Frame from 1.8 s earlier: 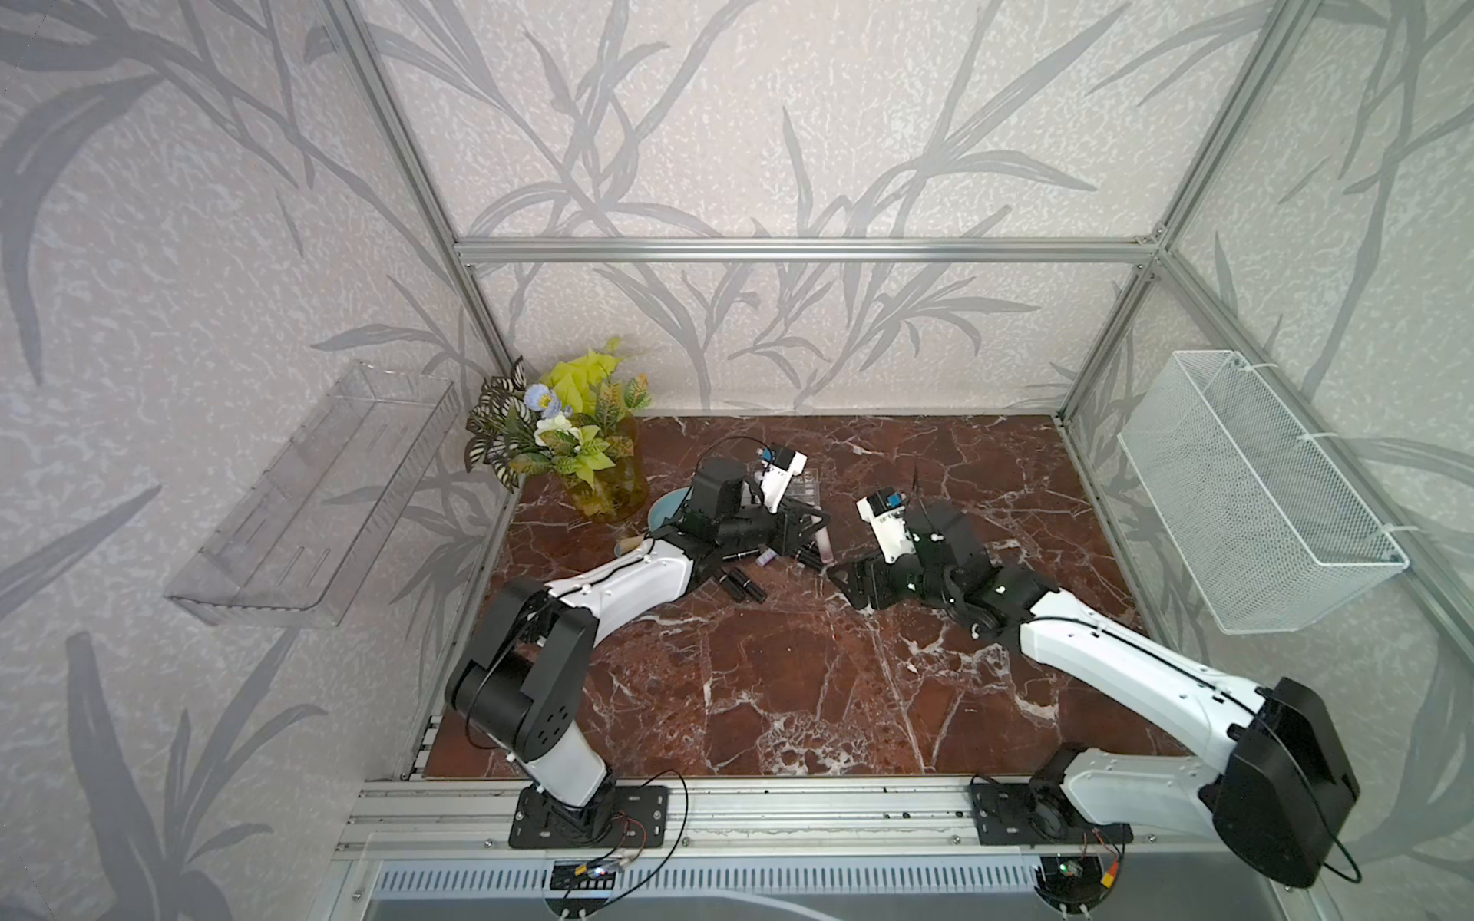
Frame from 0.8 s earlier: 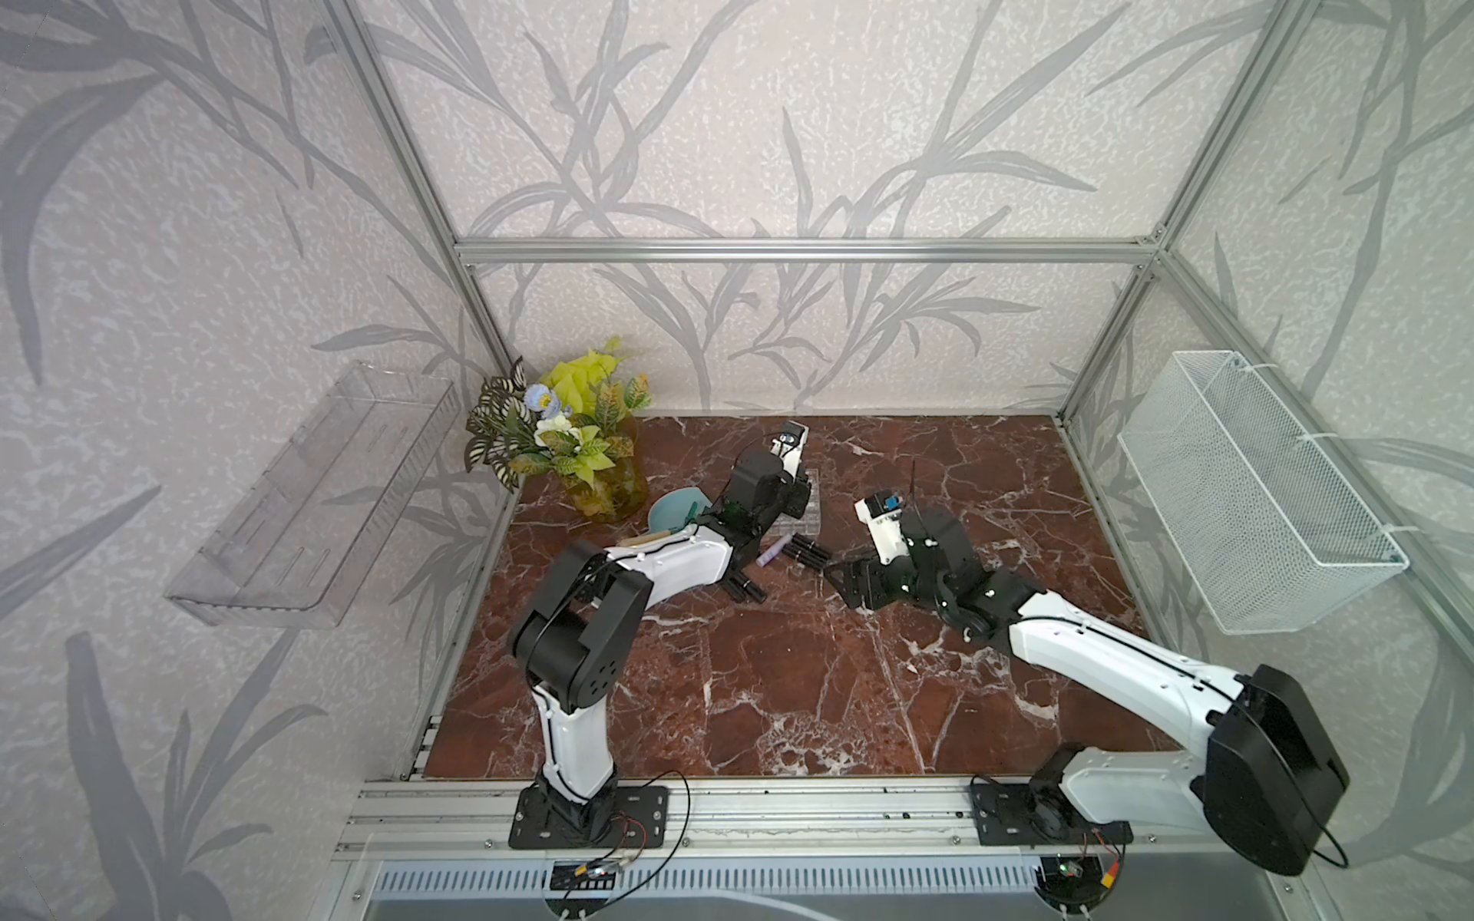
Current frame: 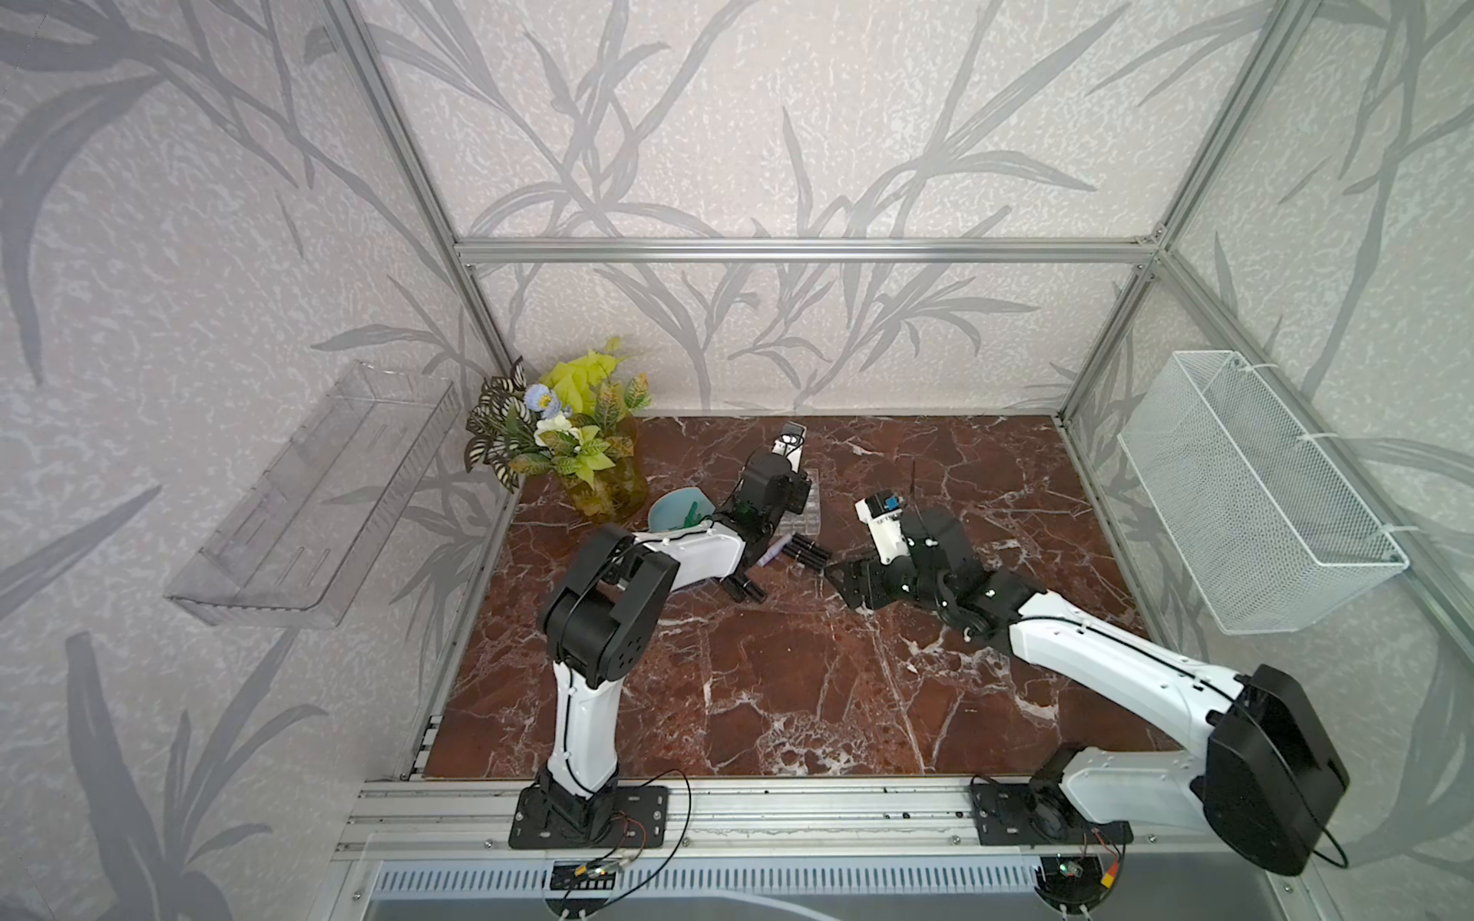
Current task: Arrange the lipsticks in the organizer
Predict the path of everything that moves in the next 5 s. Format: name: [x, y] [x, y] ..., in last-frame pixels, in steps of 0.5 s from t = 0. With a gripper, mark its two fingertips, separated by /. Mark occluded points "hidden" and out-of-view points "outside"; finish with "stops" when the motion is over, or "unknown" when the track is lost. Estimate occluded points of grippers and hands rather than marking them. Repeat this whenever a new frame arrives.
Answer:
black lipstick: [748, 585] [748, 585] [748, 585] [748, 585] [748, 585] [748, 585] [748, 585] [748, 585] [748, 585] [753, 583] [774, 571]
robot's left gripper: [789, 459]/[798, 462] [789, 460]/[798, 464] [783, 459]/[798, 464] [764, 468]/[785, 474] [726, 488]/[750, 491] [649, 519]/[670, 513] [650, 518]/[670, 512] [653, 520]/[673, 513] [653, 520]/[673, 513] [654, 521]/[674, 515] [669, 518]/[696, 512]
robot's right gripper: [826, 571]/[863, 557] [827, 571]/[864, 557] [826, 572]/[864, 558] [837, 572]/[874, 560] [798, 588]/[829, 572] [762, 606]/[789, 586] [756, 605]/[778, 588] [750, 608]/[769, 591] [753, 601]/[762, 593] [759, 602]/[768, 593] [786, 593]/[796, 585]

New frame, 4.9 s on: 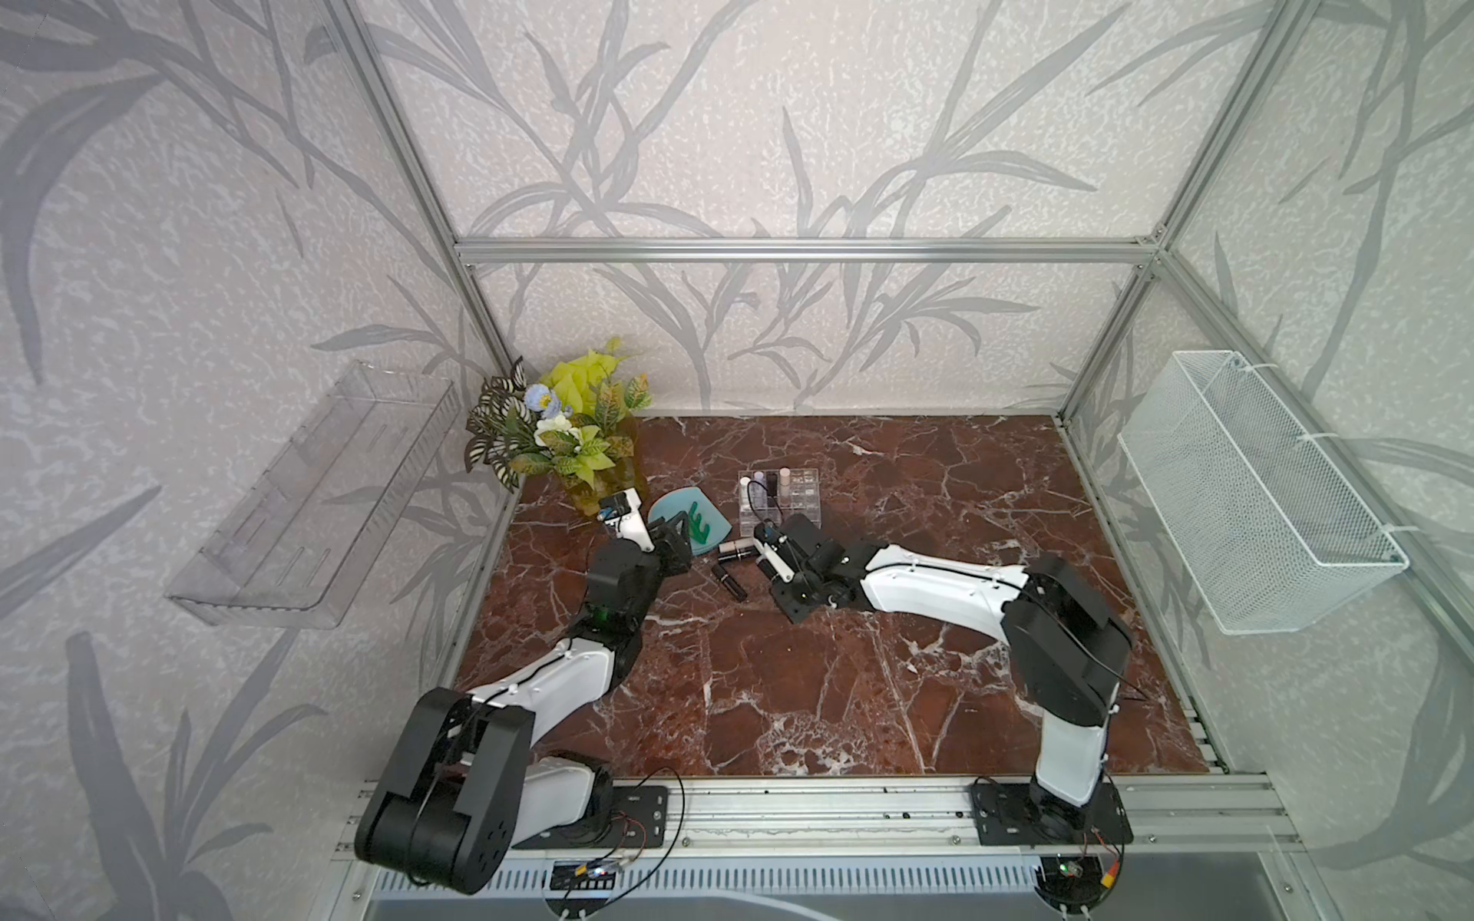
black lipstick: [769, 573] [796, 560] [806, 552] [809, 550] [813, 550] [815, 550] [819, 545] [818, 509] hidden hidden hidden
robot's left gripper: [664, 521]/[685, 515] [703, 507]/[733, 508] [742, 496]/[764, 505] [789, 513]/[803, 524] [813, 524]/[820, 531] [814, 528]/[820, 534] [820, 529]/[823, 533] [809, 485]/[818, 489] [798, 471]/[808, 475] stops
robot's right gripper: [781, 596]/[791, 587] [813, 584]/[824, 576] [822, 572]/[834, 564] [815, 569]/[827, 561] [815, 569]/[828, 561] [823, 569]/[835, 561] [820, 573]/[841, 560] [819, 576]/[868, 550] [870, 564]/[924, 554] stops

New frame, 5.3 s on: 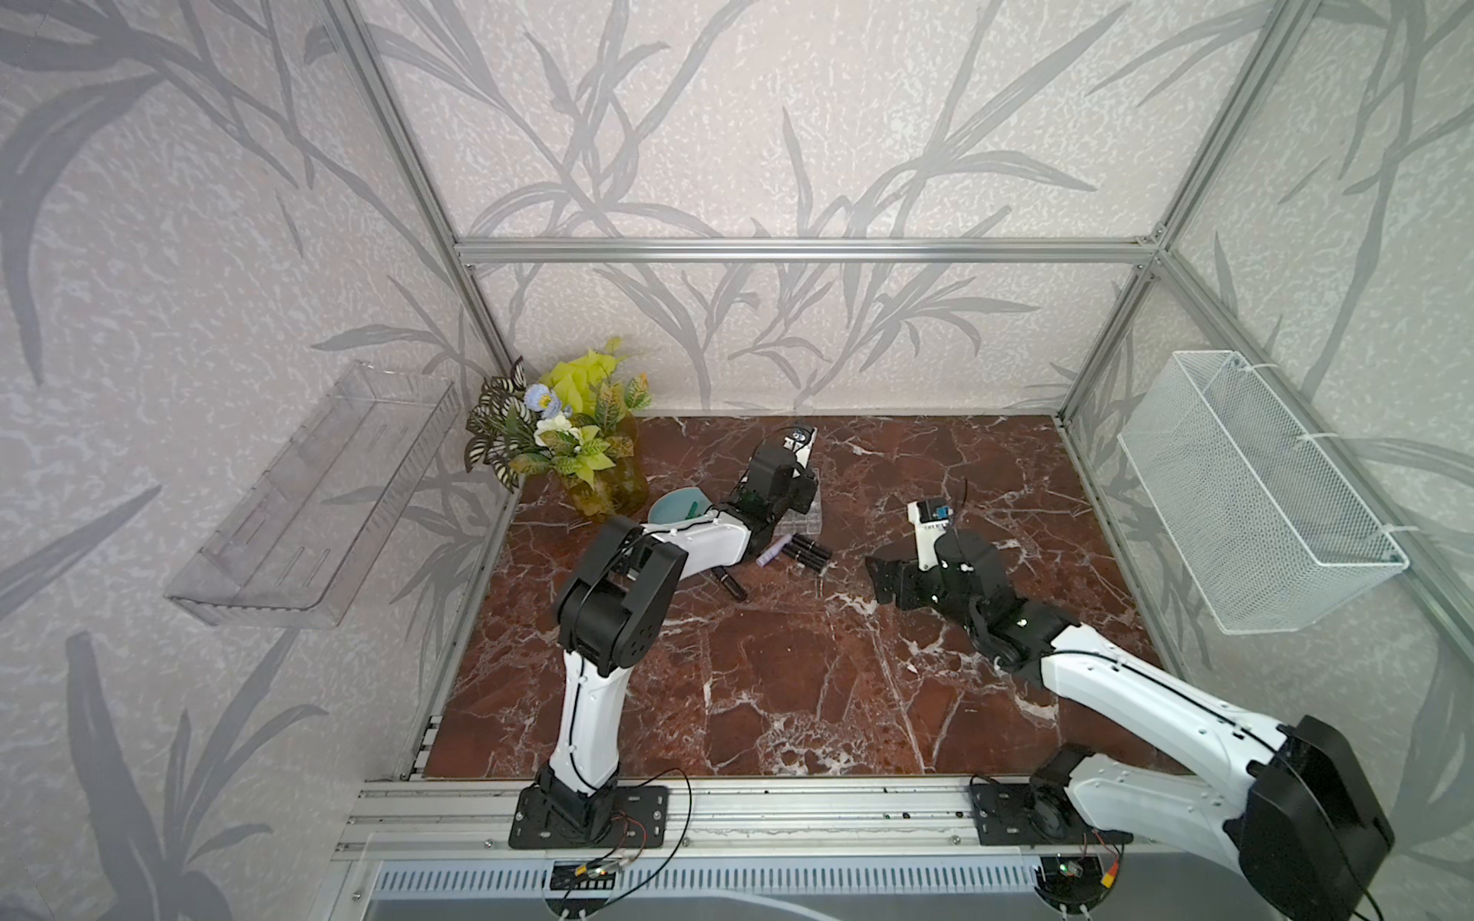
robot's left gripper: [799, 462]/[809, 466] [789, 460]/[819, 473] [747, 466]/[793, 477] [705, 568]/[757, 571] [702, 599]/[757, 597] [699, 600]/[747, 595] [699, 591]/[743, 585] [703, 586]/[734, 582] [704, 589]/[726, 587] [702, 596]/[715, 595] [734, 576]/[744, 575]
robot's right gripper: [868, 560]/[917, 552] [869, 563]/[917, 555] [873, 565]/[921, 557] [877, 566]/[924, 557] [886, 571]/[933, 563] stops

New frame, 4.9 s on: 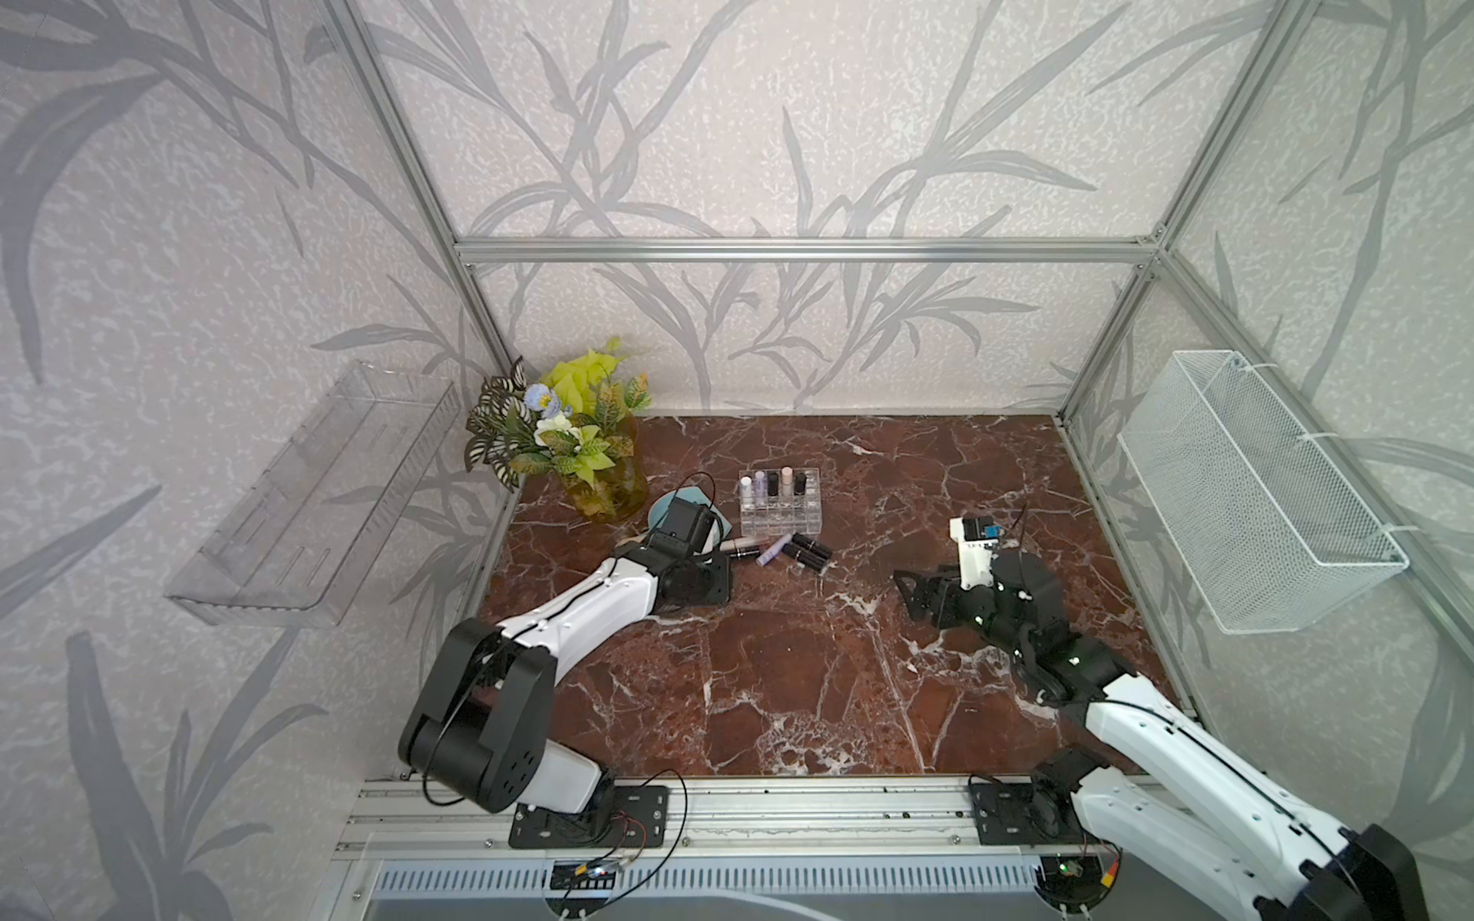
black lipstick with gold band: hidden [786, 586] [807, 591] [811, 590] [813, 587] [815, 579] [830, 541] [842, 502] [828, 477] [820, 481] [815, 481]
robot's left gripper: [718, 589]/[728, 588] [786, 582]/[794, 584] [807, 590]/[813, 594] [813, 593]/[818, 598] [814, 592]/[819, 596] [798, 570]/[822, 588] [761, 465]/[806, 474] [736, 497]/[780, 503] stops
robot's right gripper: [896, 574]/[939, 569] [851, 553]/[871, 551] [836, 544]/[837, 544] [824, 559]/[824, 558] [814, 564]/[814, 563] [814, 561]/[814, 560] [830, 507]/[838, 505] [837, 478]/[848, 477] [824, 456]/[835, 455] [817, 462]/[827, 460] [813, 462]/[823, 460]

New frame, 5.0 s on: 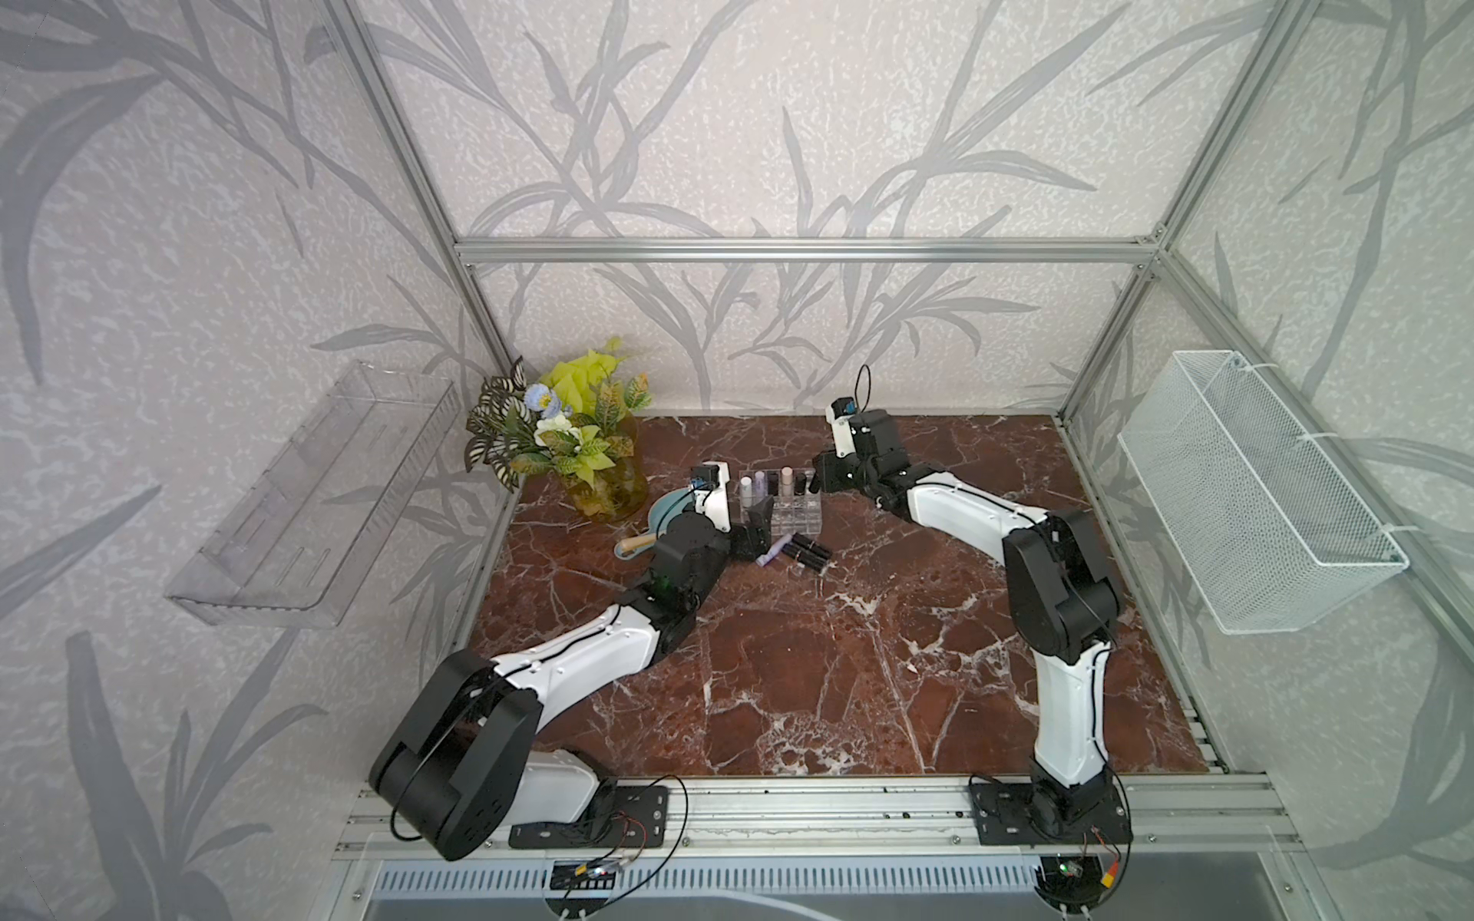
robot's left gripper: [727, 496]/[771, 500] [730, 494]/[774, 499] [744, 493]/[787, 504] [744, 515]/[786, 520] [695, 516]/[736, 510] [696, 511]/[736, 505] [695, 510]/[736, 504] [695, 510]/[736, 504] [695, 510]/[736, 504] [713, 509]/[751, 508] [772, 505]/[796, 516]
robot's right gripper: [813, 462]/[823, 460] [802, 470]/[827, 465] [822, 482]/[855, 474] [815, 540]/[839, 528] [798, 571]/[820, 560] [792, 566]/[816, 552] [793, 572]/[816, 559] [792, 570]/[810, 560] [786, 575]/[799, 566] [809, 585]/[818, 579] [817, 544]/[826, 540]

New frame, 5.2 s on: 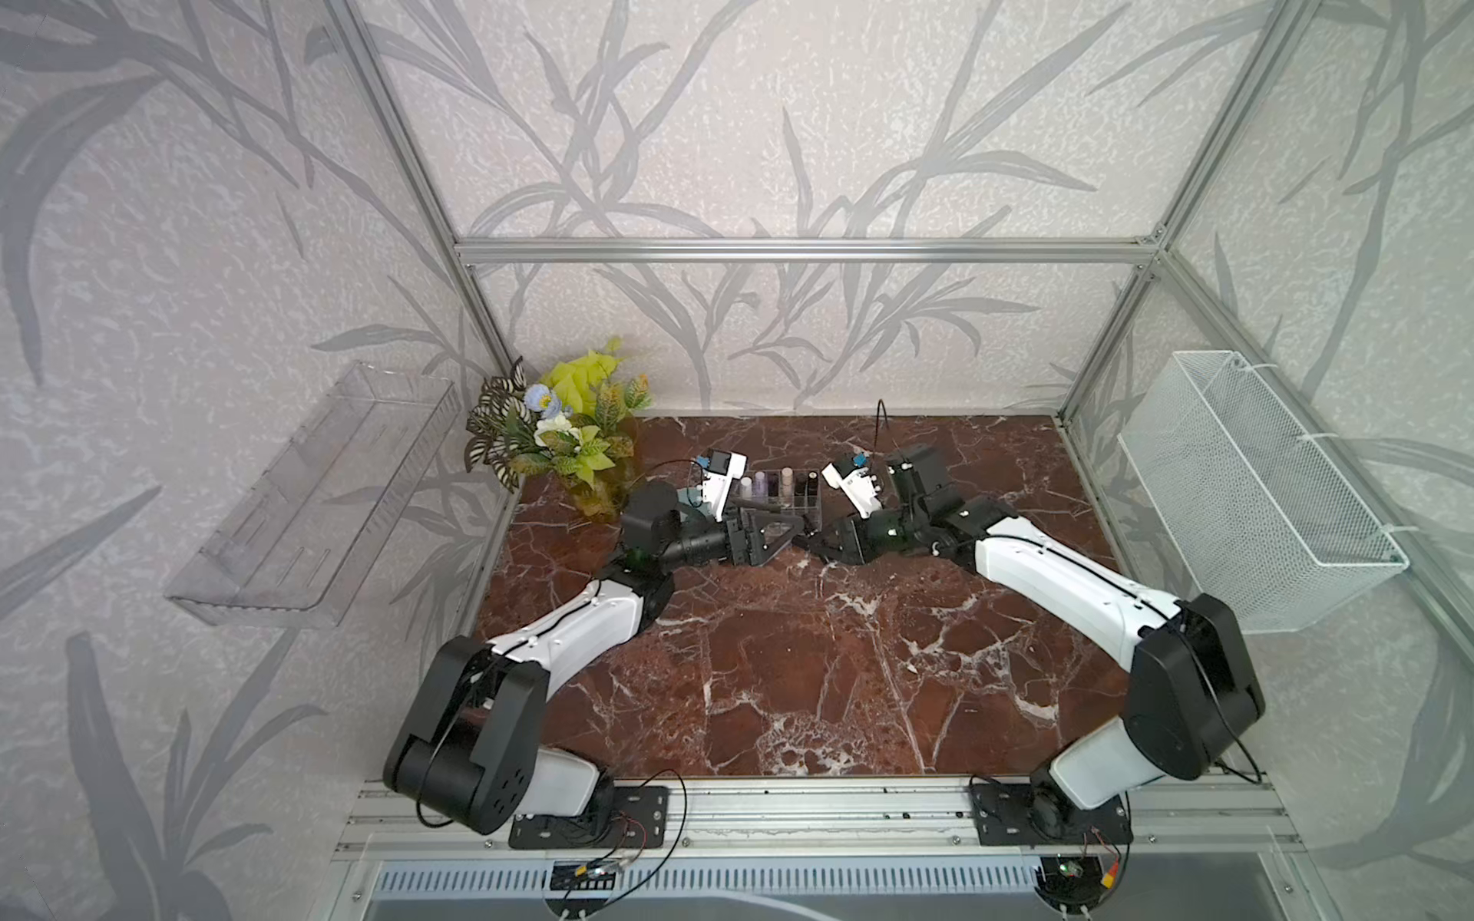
black lipstick: [804, 543] [801, 541] [801, 541] [801, 541] [801, 541] [799, 539] [773, 516] [754, 516] hidden hidden hidden
robot's left gripper: [779, 511]/[799, 523] [786, 515]/[802, 526] [793, 518]/[803, 525] [795, 518]/[801, 522] [796, 518]/[800, 521] [799, 516]/[803, 519] [769, 500]/[777, 503] [734, 488]/[745, 490] stops
robot's right gripper: [811, 545]/[818, 541] [802, 539]/[807, 536] [798, 538]/[803, 535] [796, 537]/[800, 535] [795, 537]/[799, 535] [792, 537]/[803, 531] [811, 525]/[828, 519] [830, 505]/[846, 502] stops

